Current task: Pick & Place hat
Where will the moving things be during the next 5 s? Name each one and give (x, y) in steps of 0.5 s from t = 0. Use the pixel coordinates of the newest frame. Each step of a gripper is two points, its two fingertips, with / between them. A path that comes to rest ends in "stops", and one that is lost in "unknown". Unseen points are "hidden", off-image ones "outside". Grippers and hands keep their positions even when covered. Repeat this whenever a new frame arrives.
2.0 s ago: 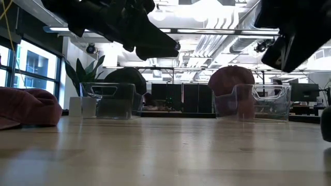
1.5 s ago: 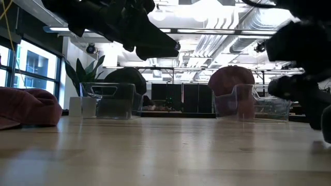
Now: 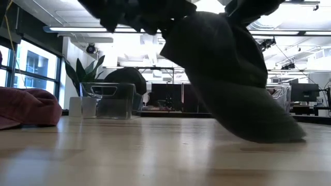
dark green baseball cap: (228, 76) (220, 66) (186, 59) (194, 59) (207, 56) (204, 45) (201, 35) (199, 27) (198, 27) (191, 28) (149, 31)
robot's left gripper: (204, 27)/(194, 11) (202, 19)/(202, 19) (189, 19)/(189, 19) (191, 15)/(191, 15) (193, 10)/(193, 10) (186, 7)/outside (160, 15)/(164, 6) (174, 26)/(179, 19) (172, 18)/(175, 10) (178, 24)/(179, 22) (159, 7)/(159, 6)
robot's right gripper: (228, 23)/(227, 23) (233, 17)/(229, 22) (235, 18)/(227, 29) (240, 77)/(233, 63) (220, 82)/(224, 72) (211, 78)/(211, 78) (212, 52)/(212, 52) (207, 44)/(206, 44) (207, 43)/(207, 44) (207, 44)/(207, 44) (209, 54)/(207, 58)

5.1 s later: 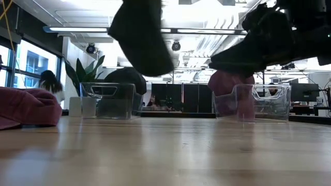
dark green baseball cap: (141, 32) (118, 27) (111, 31) (124, 29) (142, 15) (130, 15) (147, 9) (130, 6) (129, 27) (134, 37) (137, 37)
robot's left gripper: (152, 5)/(152, 5) (122, 7)/(122, 7) (126, 5)/(126, 5) outside outside outside outside outside outside outside (143, 11)/outside
robot's right gripper: (211, 60)/(209, 65) (215, 68)/(212, 74) (214, 31)/(207, 46) (213, 32)/(199, 55) (208, 4)/(181, 38) (181, 9)/(153, 45) (190, 2)/(155, 36) (169, 4)/(161, 12) (154, 55)/(153, 57) (182, 71)/(182, 72) (177, 63)/(176, 64)

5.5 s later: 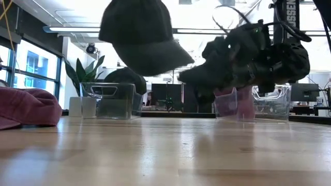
dark green baseball cap: (141, 36) (127, 35) (117, 51) (113, 78) (114, 84) stops
maroon baseball cap: (25, 107) (25, 107) (25, 107) (25, 107) (25, 107) (26, 108) (28, 108) (30, 108) (39, 109) (60, 111) (80, 113)
robot's left gripper: outside (127, 0)/(126, 0) (122, 34)/(121, 34) (122, 57)/(121, 57) (129, 64)/(125, 66) (113, 58)/(113, 57) (84, 37)/(84, 31) (28, 86)/(18, 85) (118, 100)/(116, 99) (141, 80)/(142, 79) (111, 104)/(112, 106)
robot's right gripper: (179, 75)/(178, 78) (181, 109)/(181, 113) (180, 109)/(180, 113) (180, 109)/(180, 113) (180, 109)/(180, 113) (180, 109)/(180, 113) (180, 109)/(180, 113) (180, 108)/(180, 112) (178, 85)/(176, 91) (167, 93)/(171, 100) (146, 116)/(156, 121)

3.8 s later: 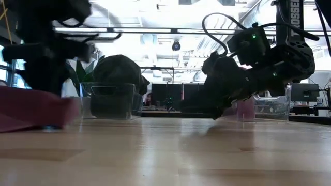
maroon baseball cap: (31, 108) (52, 110) (72, 112) (98, 106) (146, 74) (189, 59) (202, 66) (201, 65) (208, 64) (200, 63) (185, 63)
robot's left gripper: (60, 108)/(53, 109) (160, 80)/(163, 75) (112, 90)/(112, 93) (110, 113)/(110, 116) (152, 40)/(152, 40) (163, 8)/(157, 3) (166, 30)/(157, 33) outside/(175, 9) (199, 30)/(189, 36) outside outside
robot's right gripper: (179, 105)/(179, 109) (181, 95)/(182, 101) (148, 100)/(159, 109) (159, 114)/(159, 114) (192, 35)/(192, 35) outside (226, 3)/(226, 3) (222, 3)/(221, 4) outside outside outside/(211, 15)

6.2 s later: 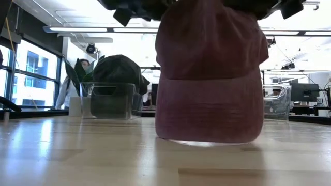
maroon baseball cap: (210, 71) (234, 69) (259, 67) (257, 67) (251, 63) (245, 63) (235, 64) (224, 65) (241, 63) (248, 61) (226, 60)
robot's left gripper: (204, 3)/outside outside (212, 6)/outside (224, 34)/(215, 17) outside outside outside (241, 2)/outside outside outside outside
robot's right gripper: (221, 6)/(220, 7) outside outside outside outside outside outside (253, 6)/(252, 7) (268, 2)/(267, 2) outside (288, 11)/(267, 22)

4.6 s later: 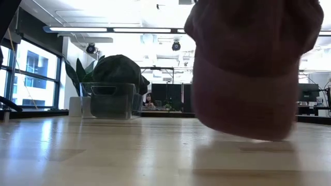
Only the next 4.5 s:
maroon baseball cap: (249, 61) (222, 60) (230, 64) (253, 65) (258, 64) (257, 65) (259, 66) (261, 66) (265, 68) (251, 62)
robot's left gripper: outside outside outside (230, 1)/outside (223, 30)/(222, 11) (232, 49)/(219, 11) (230, 13)/outside (227, 23)/outside (243, 17)/(236, 1) outside
robot's right gripper: outside (282, 26)/(267, 32) outside (280, 13)/(279, 13) (282, 8)/(282, 8) (290, 1)/(289, 2) outside outside outside (325, 27)/(317, 31)

